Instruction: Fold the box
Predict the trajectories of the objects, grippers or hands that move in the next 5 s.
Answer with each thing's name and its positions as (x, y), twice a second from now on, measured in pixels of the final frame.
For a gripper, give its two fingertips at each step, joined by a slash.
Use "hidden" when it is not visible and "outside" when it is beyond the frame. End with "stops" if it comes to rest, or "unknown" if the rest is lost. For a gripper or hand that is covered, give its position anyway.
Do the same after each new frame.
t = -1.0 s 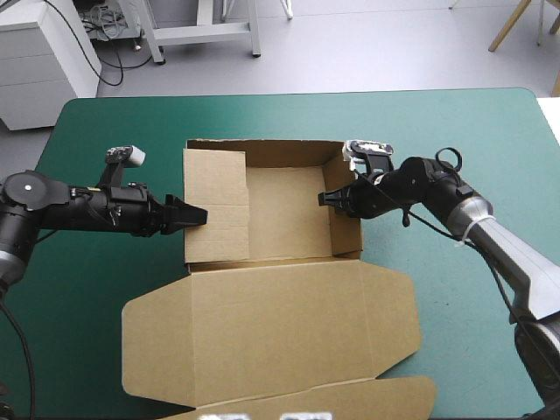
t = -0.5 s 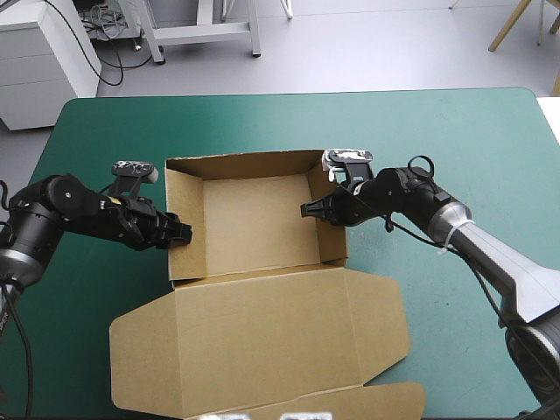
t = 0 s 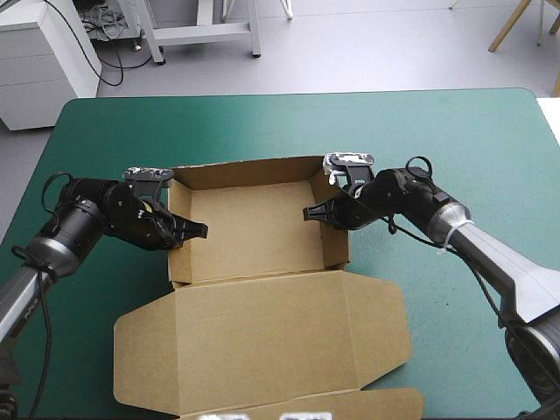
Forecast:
brown cardboard box: (263, 289) (284, 294) (292, 297) (291, 297) (291, 297) (291, 298) (294, 301) (332, 290) (447, 266) (498, 267) (500, 267)
left gripper: (178, 231)/(183, 234) (201, 230)/(207, 233) (213, 230)/(219, 233) (219, 236)/(234, 244) (214, 184)/(224, 189) (170, 157)/(176, 160) (146, 243)/(151, 246) (125, 326)/(129, 330) (120, 357)/(125, 360) (116, 360)/(122, 364) (115, 361)/(120, 365)
right gripper: (333, 218)/(339, 217) (355, 225)/(361, 224) (365, 234)/(371, 233) (358, 247)/(385, 244) (359, 197)/(385, 194) (368, 210)/(394, 208) (367, 232)/(379, 230) (404, 230)/(410, 230) (548, 233)/(550, 236) outside outside

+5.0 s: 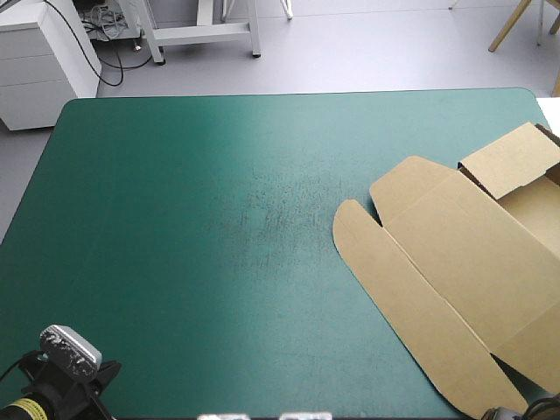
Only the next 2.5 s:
left gripper: (115, 361)/(120, 365) (114, 364)/(119, 367) (116, 362)/(121, 366) (128, 352)/(133, 355) (129, 354)/(134, 357) (128, 359)/(133, 362)
right gripper: outside outside outside (518, 246)/(523, 244) (470, 322)/(476, 319) (462, 347)/(468, 345)

